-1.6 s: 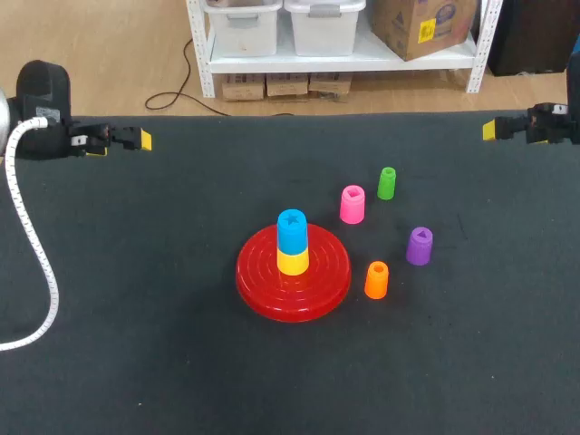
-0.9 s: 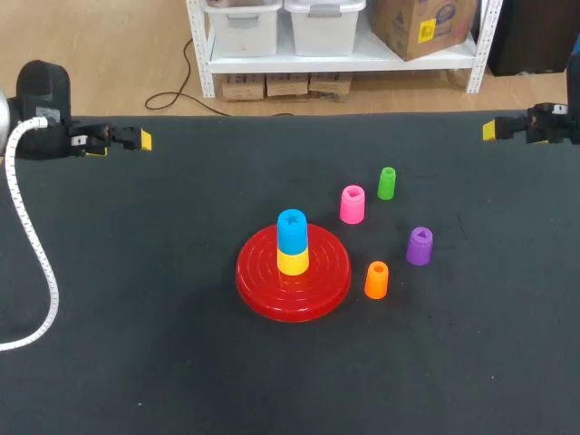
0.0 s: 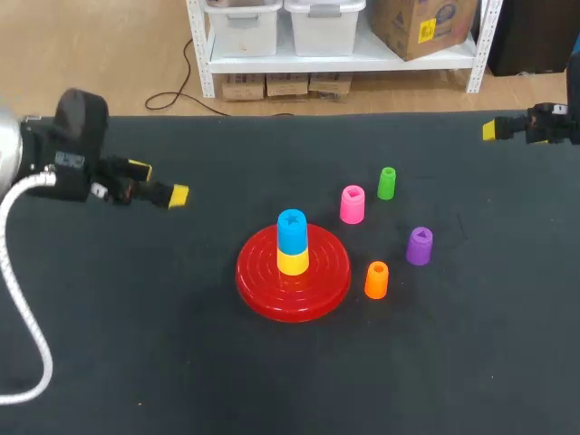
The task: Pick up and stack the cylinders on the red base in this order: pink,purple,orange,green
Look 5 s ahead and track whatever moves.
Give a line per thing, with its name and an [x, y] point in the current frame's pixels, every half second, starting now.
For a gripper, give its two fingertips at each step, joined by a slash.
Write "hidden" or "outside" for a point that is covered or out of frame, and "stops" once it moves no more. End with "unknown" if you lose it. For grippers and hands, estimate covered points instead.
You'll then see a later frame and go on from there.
robot's left gripper: [149, 176]/[182, 196] [146, 172]/[166, 205] [148, 165]/[164, 202] stops
robot's right gripper: [487, 135]/[527, 137] [487, 135]/[527, 137] [487, 135]/[527, 137] [487, 135]/[527, 137] [487, 135]/[527, 137] [487, 135]/[527, 137] [487, 135]/[527, 137] [487, 135]/[527, 137] [487, 135]/[527, 137] [487, 135]/[527, 137] [464, 134]/[505, 130]

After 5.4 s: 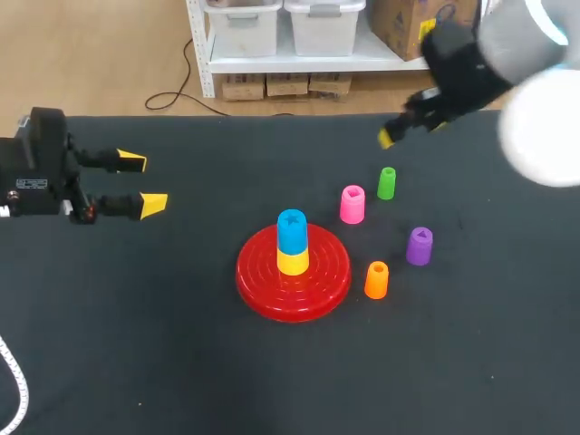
pink cylinder: [353, 205] [353, 205] [353, 205] [353, 205] [353, 205] [353, 205] [353, 205] [353, 205] [350, 198] [345, 163] [322, 139]
robot's right gripper: [388, 141]/[429, 127] [341, 182]/[379, 161] [341, 199]/[379, 176] [338, 207]/[377, 181] [340, 200]/[367, 182] [344, 200]/[364, 187] [345, 199]/[362, 188] [348, 200]/[363, 191] [346, 193]/[361, 183] [343, 158]/[356, 147] [321, 131]/[333, 120]

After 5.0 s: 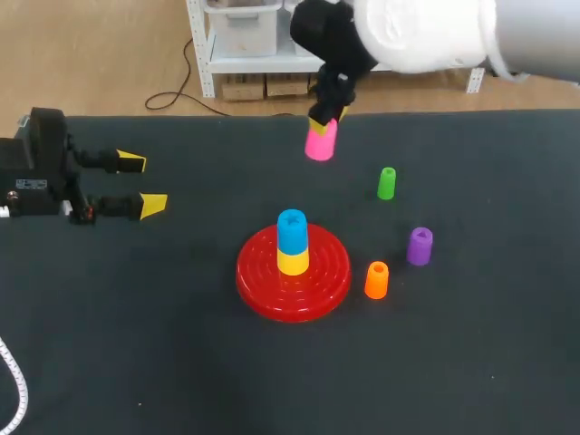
pink cylinder: [322, 139] [329, 140] [328, 143] [313, 153] [280, 170] [284, 191] [286, 198] [287, 204] [287, 206] [289, 207] [292, 210]
robot's right gripper: [321, 131]/[333, 120] [329, 132]/[341, 121] [329, 132]/[341, 121] [313, 148]/[323, 135] [271, 159]/[279, 144] [278, 184]/[285, 168] [281, 197]/[288, 180] [284, 201]/[291, 184] [283, 202]/[290, 185] [284, 204]/[291, 186] [286, 207]/[295, 190]

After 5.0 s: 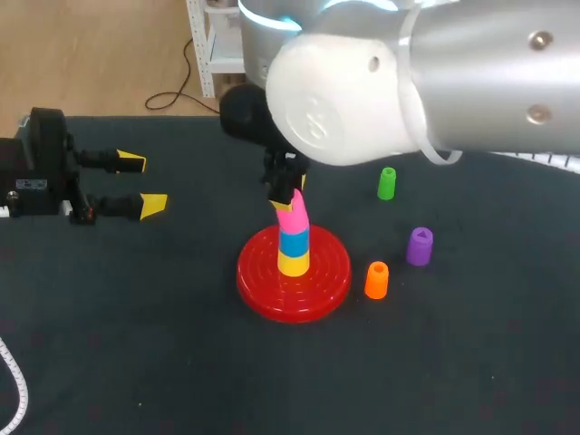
robot's right gripper: [286, 207]/[295, 190] [292, 211]/[301, 194] [292, 218]/[300, 200] [275, 198]/[289, 168] [312, 168]/[342, 122] [368, 202]/[405, 160] [416, 223]/[458, 184] [415, 222]/[457, 183] [430, 230]/[471, 194] [412, 235]/[451, 202] [419, 228]/[458, 194]

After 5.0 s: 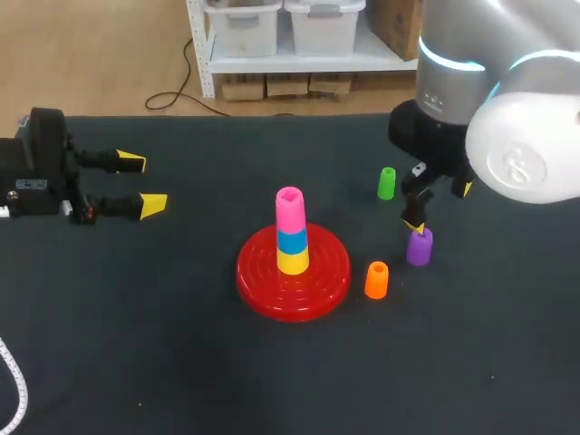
purple cylinder: [420, 247] [420, 247] [420, 247] [420, 247] [420, 247] [420, 247] [420, 247] [418, 243] [404, 210] [377, 179] [339, 158]
robot's right gripper: [419, 228]/[458, 195] [416, 223]/[455, 190] [413, 229]/[450, 195] [412, 248]/[449, 216] [409, 246]/[438, 222] [414, 245]/[432, 230] [415, 242]/[432, 229] [415, 236]/[427, 226] [404, 202]/[417, 191] [373, 172]/[384, 159] [337, 146]/[347, 132]

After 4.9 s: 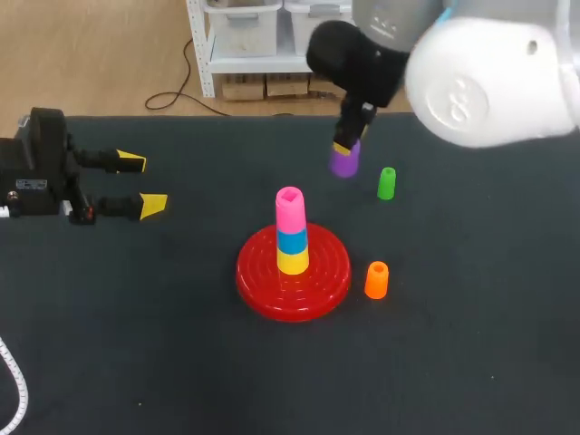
purple cylinder: [345, 158] [315, 158] [299, 150] [296, 170] [296, 182] [295, 184] [291, 183] [290, 185] [290, 188] stops
robot's right gripper: [343, 149]/[353, 135] [312, 151]/[320, 136] [296, 142]/[304, 126] [290, 162]/[297, 146] [292, 179]/[299, 163] [291, 177]/[298, 160] [284, 179]/[290, 162] [286, 178]/[292, 162] [288, 182]/[294, 166] [287, 178]/[294, 161] [287, 187]/[293, 170]

